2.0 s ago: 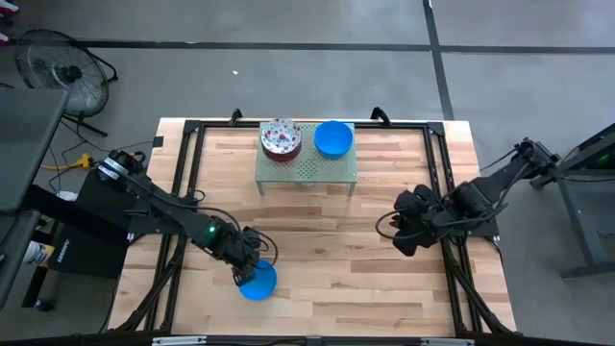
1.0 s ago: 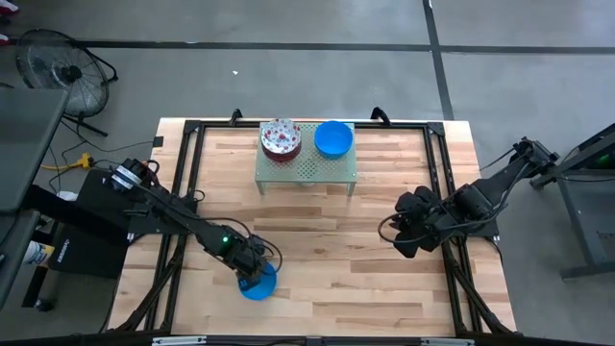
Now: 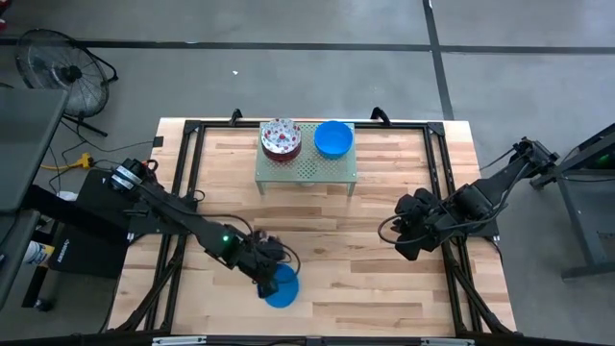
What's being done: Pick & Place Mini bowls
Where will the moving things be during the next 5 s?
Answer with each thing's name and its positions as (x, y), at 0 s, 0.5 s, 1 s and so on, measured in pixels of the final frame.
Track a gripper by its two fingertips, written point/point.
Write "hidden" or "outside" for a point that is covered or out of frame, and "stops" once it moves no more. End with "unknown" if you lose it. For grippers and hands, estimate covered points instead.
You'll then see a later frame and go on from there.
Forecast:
blue plastic mini bowl: (280, 286) (312, 239) (329, 190) (333, 160) (337, 149) (339, 146) (341, 144) (342, 152) (340, 163) (341, 145) (341, 127)
robot's left gripper: (279, 267)/(279, 267) (305, 218)/(305, 218) (318, 168)/(318, 168) (323, 140)/(323, 140) (328, 131)/(328, 131) (331, 131)/(331, 131) (331, 133)/(332, 134) (338, 136)/(339, 142) (334, 118)/(334, 129) (297, 116)/(297, 130) (267, 131)/(270, 145)
robot's right gripper: (392, 229)/(393, 225) (374, 233)/(375, 228) (363, 210)/(365, 204) (355, 187)/(361, 173) (343, 166)/(354, 146) (343, 148)/(355, 133) (352, 138)/(353, 137) (350, 141)/(350, 141) (347, 145)/(347, 145) (358, 125)/(358, 125) (357, 115)/(357, 115)

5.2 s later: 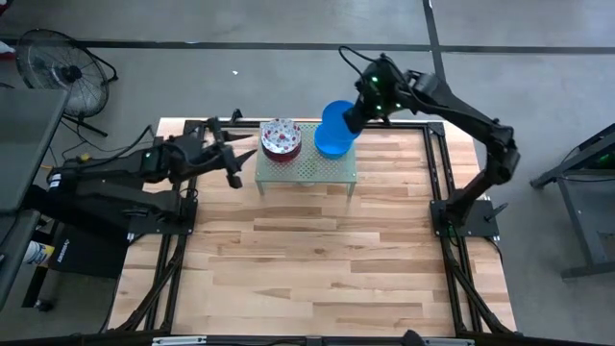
blue plastic mini bowl: (341, 120) (333, 121) (334, 132) (332, 136) stops
robot's left gripper: (253, 135)/(257, 148) (228, 143)/(234, 155) (225, 152)/(231, 163) (232, 161)/(237, 172) (232, 160)/(237, 171) (232, 161)/(237, 172) (229, 164)/(233, 175) (240, 176)/(243, 186) stops
robot's right gripper: (352, 113)/(352, 113) (344, 116)/(344, 116) (348, 126)/(348, 126) (346, 129)/(346, 129) (343, 130)/(344, 129) (340, 123)/(347, 120) (348, 128)/(352, 124) (346, 172)/(348, 170) (358, 180)/(359, 179) (365, 189)/(365, 189) (374, 198)/(374, 198)

